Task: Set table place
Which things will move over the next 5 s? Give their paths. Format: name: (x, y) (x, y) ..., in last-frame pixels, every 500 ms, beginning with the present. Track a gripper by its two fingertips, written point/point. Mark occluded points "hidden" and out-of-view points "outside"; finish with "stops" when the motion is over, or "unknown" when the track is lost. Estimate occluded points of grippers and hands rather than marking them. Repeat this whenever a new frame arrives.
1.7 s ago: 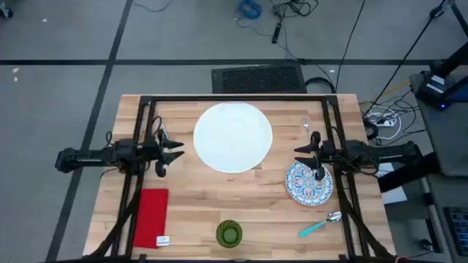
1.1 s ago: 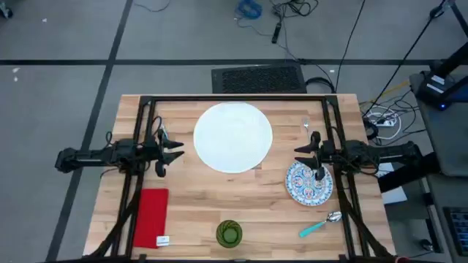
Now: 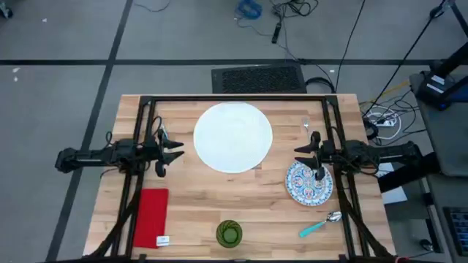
left gripper: (184, 144)/(185, 152) (184, 144)/(185, 152) (184, 144)/(185, 152) (184, 144)/(185, 152) (182, 141)/(183, 149) (178, 133)/(179, 141) (178, 121)/(179, 130) (186, 107)/(187, 118) (208, 113)/(208, 121) (199, 119)/(201, 127) (189, 125)/(193, 134)
right gripper: (294, 150)/(294, 158) (294, 150)/(294, 158) (294, 150)/(294, 158) (294, 150)/(294, 158) (295, 149)/(295, 157) (300, 144)/(301, 153) (322, 128)/(323, 137) (323, 114)/(324, 125) (313, 113)/(314, 123) (299, 111)/(298, 119) (285, 109)/(281, 114)

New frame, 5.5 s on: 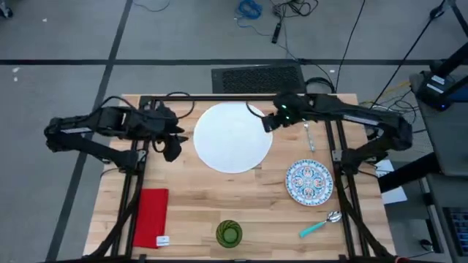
round white placemat: (233, 137) (233, 137) (233, 137) (233, 137) (231, 139) (223, 146) (223, 146) (223, 146) (223, 146) (224, 148) (228, 158)
left gripper: (185, 130)/(189, 138) (181, 135)/(184, 143) (184, 140)/(187, 148) (185, 140)/(189, 148) (185, 140)/(189, 147) (185, 139)/(189, 146) (187, 135)/(191, 142) stops
right gripper: (270, 117)/(268, 124) (267, 116)/(269, 123) (266, 118)/(269, 123) (265, 119)/(268, 123) (263, 122)/(265, 124) (256, 128)/(258, 131) (253, 126)/(257, 131) (254, 131)/(258, 135) (255, 132)/(257, 134) (256, 134)/(258, 136) (259, 141)/(261, 143)

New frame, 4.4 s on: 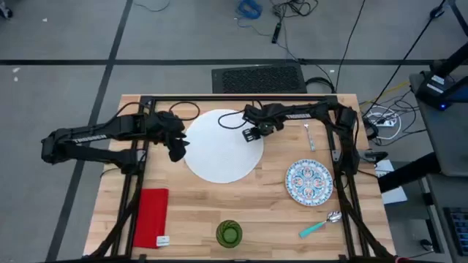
round white placemat: (224, 146) (227, 156) (231, 166) (233, 172) stops
right gripper: (255, 132)/(257, 134) (258, 140)/(260, 142) (261, 147)/(263, 149) (262, 150)/(265, 153) (261, 148)/(265, 151) (268, 145)/(273, 150) (280, 150)/(287, 155) (297, 154)/(306, 156) (301, 158)/(309, 158) (303, 161)/(312, 161) (306, 164)/(311, 164)

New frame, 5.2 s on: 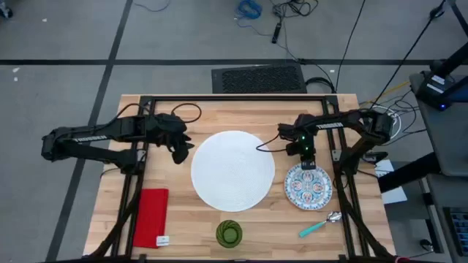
blue patterned plate: (308, 186) (303, 187) (298, 187) (295, 188) (294, 190) (287, 191) (254, 176) (233, 169) stops
right gripper: (306, 164)/(311, 164) (302, 165)/(305, 164) (298, 166)/(300, 163) (296, 167)/(297, 164) (297, 170)/(298, 167) (294, 172)/(295, 168) (268, 161)/(270, 159) (249, 157)/(251, 154) (246, 157)/(249, 154) (251, 153)/(251, 148) (257, 149)/(254, 142)

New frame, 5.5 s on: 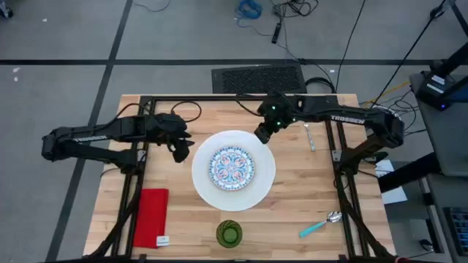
knife with light blue handle: (165, 133) (165, 133) (165, 133) (165, 133) (165, 132) (166, 130) (167, 128) (182, 131) (202, 140) (213, 155) (236, 153)
left gripper: (192, 136)/(196, 142) (196, 134)/(200, 139) (169, 132)/(178, 132) (159, 126)/(170, 126) (160, 126)/(169, 125) (162, 127)/(169, 126) (164, 128)/(169, 128) (179, 133)/(183, 133) (198, 143)/(203, 143) (209, 157)/(213, 158) (234, 156)/(238, 157)
right gripper: (264, 144)/(257, 136) (267, 158)/(248, 141) (275, 160)/(249, 140) (278, 163)/(250, 146) (279, 165)/(250, 149) (280, 167)/(251, 150) (281, 168)/(251, 151) (277, 166)/(250, 147) (269, 167)/(247, 145) (279, 175)/(269, 157) (306, 171)/(299, 158)

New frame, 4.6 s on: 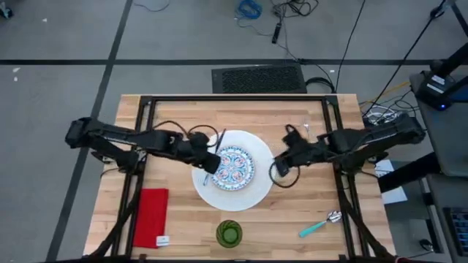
knife with light blue handle: (214, 158) (242, 152) (260, 161) stops
left gripper: (211, 159)/(215, 161) (240, 156)/(244, 156) (258, 164)/(263, 164) (256, 167)/(260, 167) (255, 164)/(260, 164) (254, 165)/(260, 165) (256, 160)/(265, 160) (250, 148)/(261, 149) (227, 151)/(237, 153) (205, 162)/(214, 164) (190, 169)/(199, 172)
right gripper: (282, 176)/(274, 160) (312, 169)/(305, 158) (321, 164)/(314, 140) (328, 162)/(318, 141) (328, 163)/(317, 141) (328, 163)/(317, 141) (328, 163)/(317, 141) (327, 163)/(316, 141) (317, 169)/(306, 149) (294, 172)/(285, 154) (265, 172)/(260, 154)

